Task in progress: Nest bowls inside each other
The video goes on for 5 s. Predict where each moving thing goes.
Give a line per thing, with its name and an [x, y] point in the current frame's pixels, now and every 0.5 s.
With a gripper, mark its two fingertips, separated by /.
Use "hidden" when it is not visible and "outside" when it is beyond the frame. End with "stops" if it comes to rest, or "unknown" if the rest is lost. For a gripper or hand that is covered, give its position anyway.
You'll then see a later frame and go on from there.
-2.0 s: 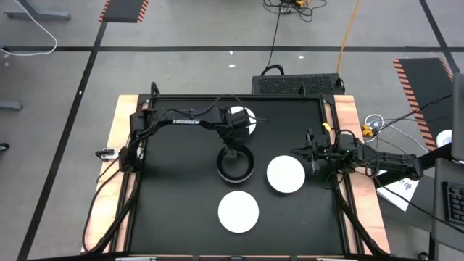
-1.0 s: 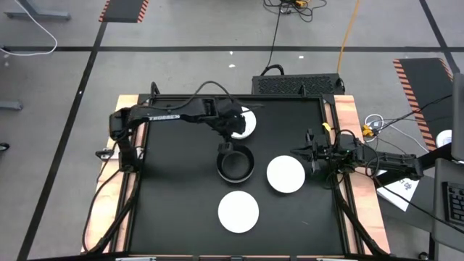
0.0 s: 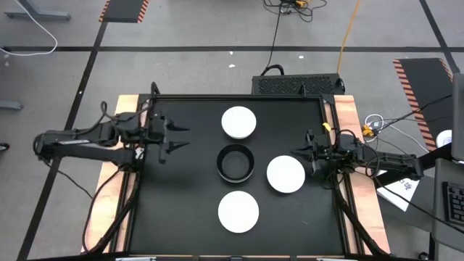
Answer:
left gripper: [191, 143]/[191, 130] [188, 144]/[188, 134] [186, 144]/[186, 139] [183, 145]/[183, 144] stops
right gripper: [290, 152]/[290, 150] [290, 151]/[290, 149] [290, 150]/[290, 149] [290, 149]/[290, 148] [289, 141]/[289, 139] [288, 149]/[288, 148] [297, 151]/[297, 149] [298, 163]/[298, 158] [298, 167]/[297, 160] [299, 168]/[297, 161] [296, 163]/[294, 157]

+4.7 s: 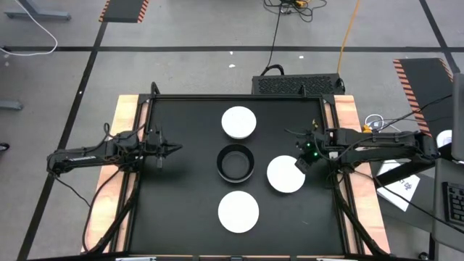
white bowl: [286, 174] [282, 170] [279, 166] [277, 163] [275, 162] [264, 160] [252, 157] [246, 157] [240, 157] stops
right gripper: [299, 168]/[297, 161] [294, 160]/[292, 155] [288, 152]/[286, 149] [285, 147]/[285, 144] [283, 146]/[283, 144] [270, 144]/[270, 142] [258, 141]/[256, 138] [252, 142]/[250, 139] [247, 144]/[244, 141] [248, 146]/[245, 143] [249, 149]/[246, 146]

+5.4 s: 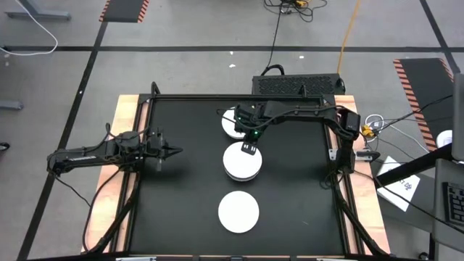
left gripper: [183, 150]/[183, 149] [183, 152]/[183, 150] [183, 150]/[183, 149] [183, 149]/[183, 147] [182, 146]/[182, 144] [181, 135]/[180, 133] [183, 111]/[183, 110] [211, 99]/[212, 97] [223, 104]/[226, 99] [225, 112]/[231, 106] [224, 118]/[232, 113]
right gripper: [249, 151]/[247, 148] [247, 153]/[242, 144] [255, 145]/[250, 136] [273, 144]/[273, 140] [287, 151]/[287, 150] [288, 154]/[288, 152] stops

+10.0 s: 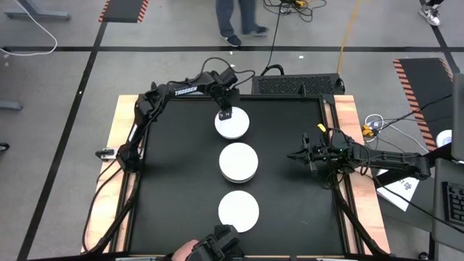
black bowl: [239, 165] [239, 165] [239, 165] [239, 165] [239, 165] [239, 165] [239, 165] [239, 165] [238, 165] [234, 167] [230, 169]
white bowl: [239, 162] [239, 162] [239, 162] [239, 162] [239, 162] [239, 162] [239, 162] [239, 162] [238, 162] [234, 164] [230, 167]
white bowl: [232, 123] [233, 121] [234, 120] [233, 109] [223, 106] [210, 122] [206, 135] [214, 149] [232, 150] [230, 156] [228, 163]
left gripper: [223, 118]/[227, 117] [223, 116]/[228, 115] [224, 115]/[228, 113] [224, 100]/[228, 98] [220, 90]/[223, 88] [206, 104]/[208, 103] [203, 118]/[204, 116] [215, 131]/[217, 129] [233, 134]/[235, 132] [228, 143]/[230, 140] [223, 152]/[225, 148]

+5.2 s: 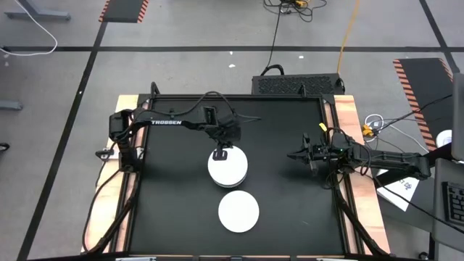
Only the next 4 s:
black bowl: [228, 170] [228, 167] [228, 160] stops
white bowl: [228, 167] [228, 165] [228, 158] stops
white bowl: [228, 165] [228, 163] [228, 155] stops
left gripper: [220, 155]/[223, 152] [220, 154]/[223, 151] [220, 148]/[223, 145] [220, 147]/[223, 142] [221, 149]/[229, 143] [219, 147]/[226, 142] [210, 136]/[212, 134] [197, 126]/[198, 124] [191, 128]/[191, 127]

